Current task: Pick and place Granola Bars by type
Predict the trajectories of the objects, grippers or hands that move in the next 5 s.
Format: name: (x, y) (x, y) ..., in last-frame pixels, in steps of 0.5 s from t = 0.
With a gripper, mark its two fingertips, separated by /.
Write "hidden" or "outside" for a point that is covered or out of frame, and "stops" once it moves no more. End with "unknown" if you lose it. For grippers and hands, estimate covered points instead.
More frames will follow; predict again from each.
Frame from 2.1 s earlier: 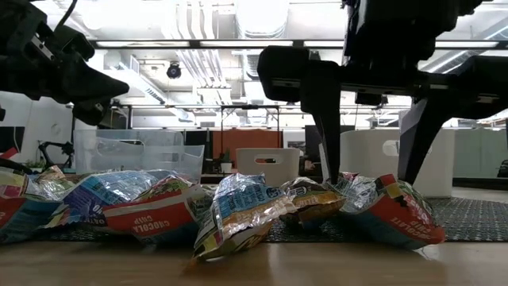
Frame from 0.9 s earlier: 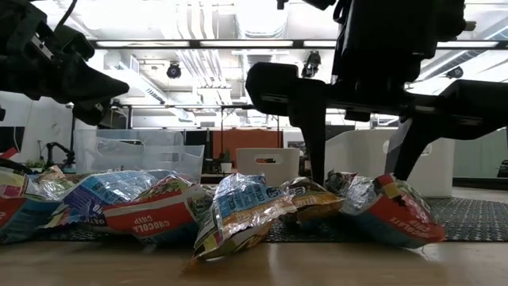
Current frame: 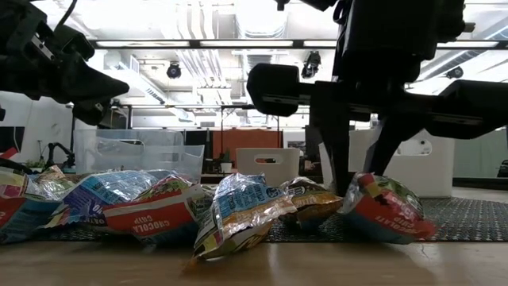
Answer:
red and blue granola bar: (386, 207) (348, 118) (289, 25) (294, 37) (265, 28) (236, 19) (199, 15) (178, 48) (160, 78) (153, 98) (180, 160)
robot's right gripper: (359, 207)/(347, 205) (340, 149)/(332, 148) (309, 56)/(303, 56) (321, 66)/(317, 67) (280, 54)/(278, 55) (258, 38)/(257, 39) (211, 19)/(211, 21) (191, 55)/(192, 56) (176, 76)/(177, 77) (169, 90)/(170, 91) (168, 94)/(169, 95)

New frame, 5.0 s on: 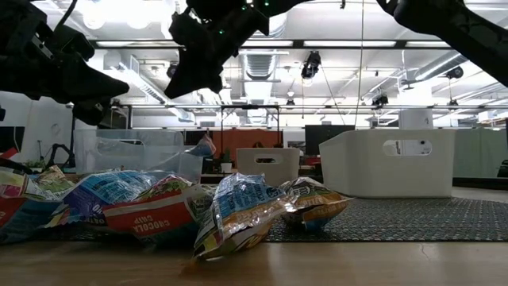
red and blue granola bar: (180, 160) (180, 160) (180, 160) (180, 160) (180, 162) (179, 164) (179, 163) (178, 162) (171, 153) (167, 147) (176, 155)
robot's right gripper: (168, 94)/(169, 95) (168, 94)/(169, 96) (174, 99)/(177, 104) (195, 126)/(195, 129) (205, 143)/(204, 144) (205, 149)/(204, 148) (199, 146)/(198, 146) (198, 146)/(198, 146) (191, 133)/(191, 133) (180, 119)/(181, 119) (170, 112)/(171, 114)

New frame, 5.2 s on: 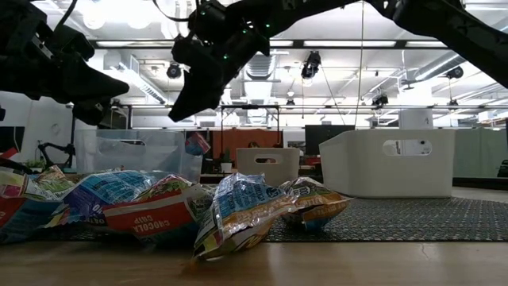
red and blue granola bar: (179, 158) (179, 158) (179, 158) (179, 158) (179, 159) (179, 160) (173, 155) (160, 144) (156, 144) hidden hidden
robot's right gripper: (171, 115)/(173, 118) (180, 123)/(182, 126) (192, 131)/(191, 134) (196, 136)/(194, 139) (195, 143)/(194, 145) (196, 148)/(196, 149) (189, 138)/(189, 138) (179, 123)/(179, 123) (166, 117)/(167, 119) (169, 121)/(171, 125) (190, 117)/(190, 117)

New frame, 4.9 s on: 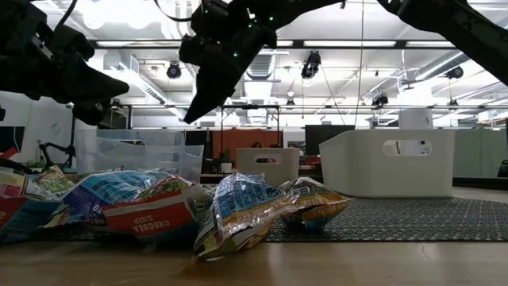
robot's right gripper: (187, 121)/(187, 121) (202, 80)/(202, 80) (229, 25)/(229, 25) outside outside outside outside outside outside (361, 59)/(295, 51) (330, 149)/(275, 138)

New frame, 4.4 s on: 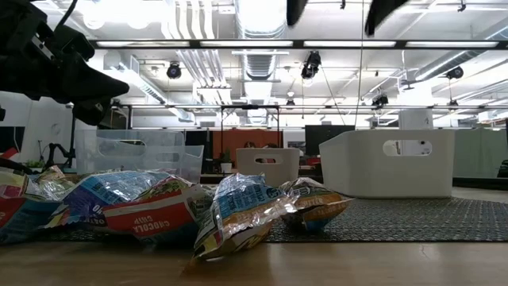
orange and blue granola bar: (312, 203) (312, 203) (312, 203) (311, 203) (312, 203) (309, 202) (303, 200) (294, 180) (298, 67) hidden (375, 10)
robot's right gripper: (363, 33)/(296, 27) (335, 140)/(278, 129) (328, 181)/(275, 171) (325, 198)/(275, 189) (328, 205)/(280, 197) (320, 204)/(293, 200) (312, 202)/(301, 200) (308, 193)/(298, 191) (312, 104)/(303, 103) (374, 5)/(365, 7) (398, 8)/(391, 11)

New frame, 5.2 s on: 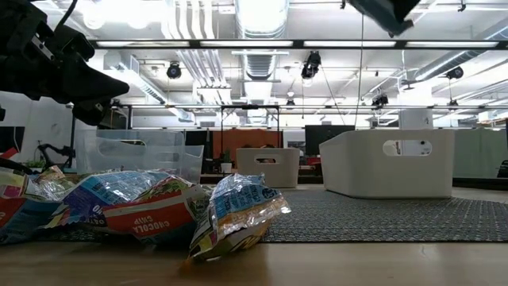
orange and blue granola bar: (375, 10) (361, 71) (369, 100) (378, 128) (382, 147) (384, 155) (383, 155) hidden hidden hidden hidden
robot's right gripper: (395, 24)/(389, 26) (380, 79)/(377, 80) (381, 113)/(379, 115) (383, 131)/(381, 132) (394, 152)/(392, 152) (394, 156)/(392, 157) (392, 154)/(390, 155) (392, 154)/(388, 156) (392, 151)/(387, 154) (373, 117)/(373, 117) (372, 68)/(372, 68)

